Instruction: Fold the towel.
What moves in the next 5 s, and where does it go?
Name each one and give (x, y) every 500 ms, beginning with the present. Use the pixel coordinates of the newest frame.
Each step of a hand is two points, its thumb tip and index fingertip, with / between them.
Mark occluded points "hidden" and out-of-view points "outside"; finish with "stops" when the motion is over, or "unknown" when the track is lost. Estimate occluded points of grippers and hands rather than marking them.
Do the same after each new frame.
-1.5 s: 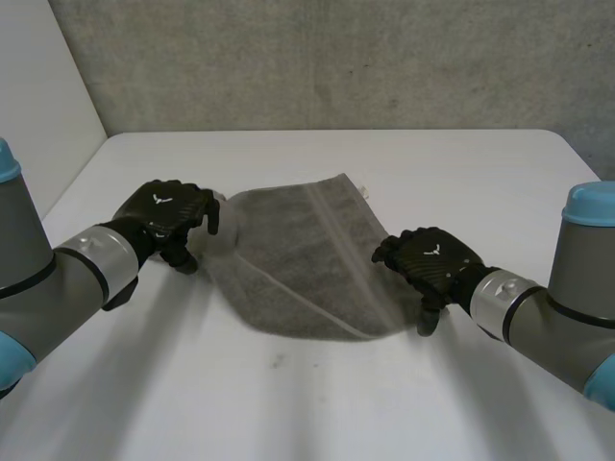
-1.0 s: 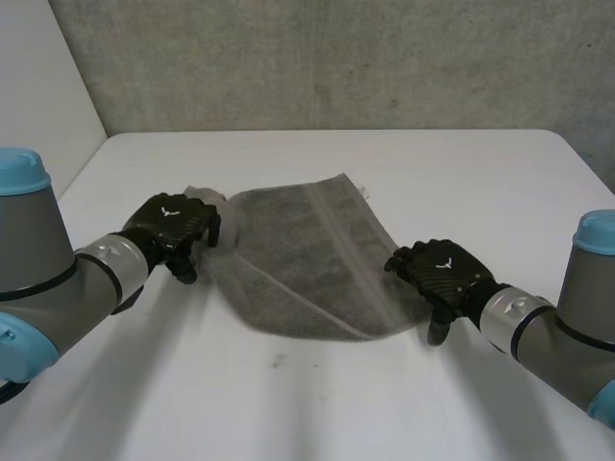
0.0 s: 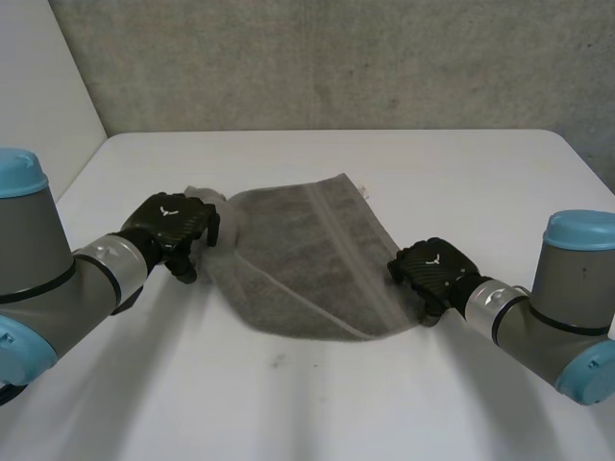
gray towel: (303, 257) (301, 256) (299, 254) (303, 256) (330, 276) (336, 282) (334, 266) (325, 288) (315, 321) (313, 327) (313, 327)
left hand: (189, 279)/(212, 244) (190, 280)/(212, 244) (190, 280)/(212, 245) (191, 275)/(214, 235) (196, 246)/(225, 187) (220, 249)/(249, 205) (221, 201)/(239, 182) (186, 240)/(210, 205) (144, 302)/(177, 245) (151, 319)/(181, 275) (160, 318)/(186, 288)
right hand: (428, 322)/(396, 279) (427, 307)/(399, 271) (426, 292)/(401, 262) (439, 282)/(417, 257) (509, 292)/(484, 268) (518, 301)/(493, 278) (522, 296)/(497, 273) (532, 298)/(509, 276) (544, 304)/(521, 282) (544, 310)/(521, 287) (539, 312)/(515, 289)

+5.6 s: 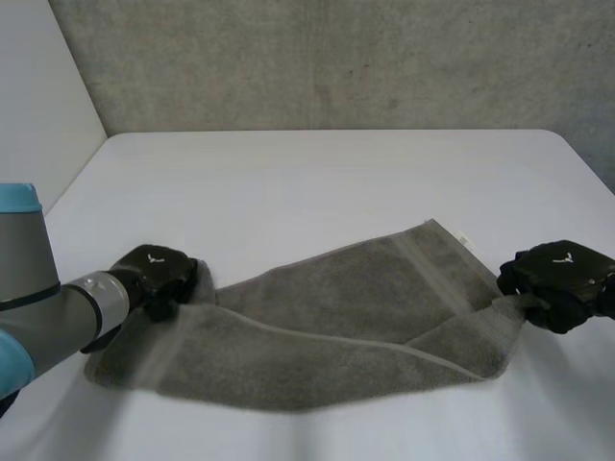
gray towel: (313, 327) (302, 162) (305, 127) (331, 242) (349, 273) (349, 272) (349, 268) stops
left hand: (165, 312)/(187, 296) outside outside (134, 252)/(145, 239) (141, 253)/(153, 240) (176, 232)/(186, 219) (187, 226)/(196, 213) (190, 216)/(200, 144) (184, 233)/(194, 154) (177, 250)/(188, 164) (178, 252)/(189, 166)
right hand: (529, 314)/(506, 291) outside outside (533, 242)/(515, 220) (569, 267)/(548, 243) (534, 259)/(516, 235) (525, 247)/(510, 226) (537, 222)/(516, 160) (549, 266)/(524, 213) (560, 309)/(532, 266) (549, 307)/(526, 276)

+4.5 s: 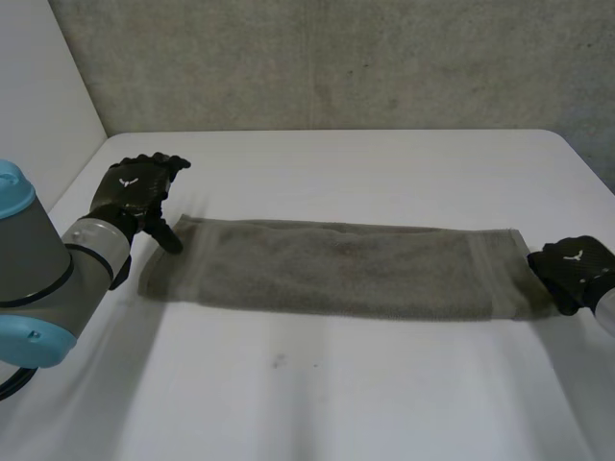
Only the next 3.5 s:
gray towel: (349, 268) (347, 267) (347, 269) (353, 276) (357, 283) (348, 286) (329, 286) (312, 285)
left hand: (177, 250)/(188, 164) (178, 252)/(189, 166) (179, 253)/(191, 168) (181, 252)/(193, 165) (194, 248)/(208, 158) (230, 243)/(250, 149) (219, 239)/(235, 143) (198, 224)/(207, 127)
right hand: (560, 309)/(532, 266) (549, 307)/(526, 276) (513, 305)/(494, 286) (379, 310)/(362, 292) (310, 308)/(287, 282) (425, 287)/(384, 239) (367, 290)/(333, 248) (284, 309)/(246, 261)

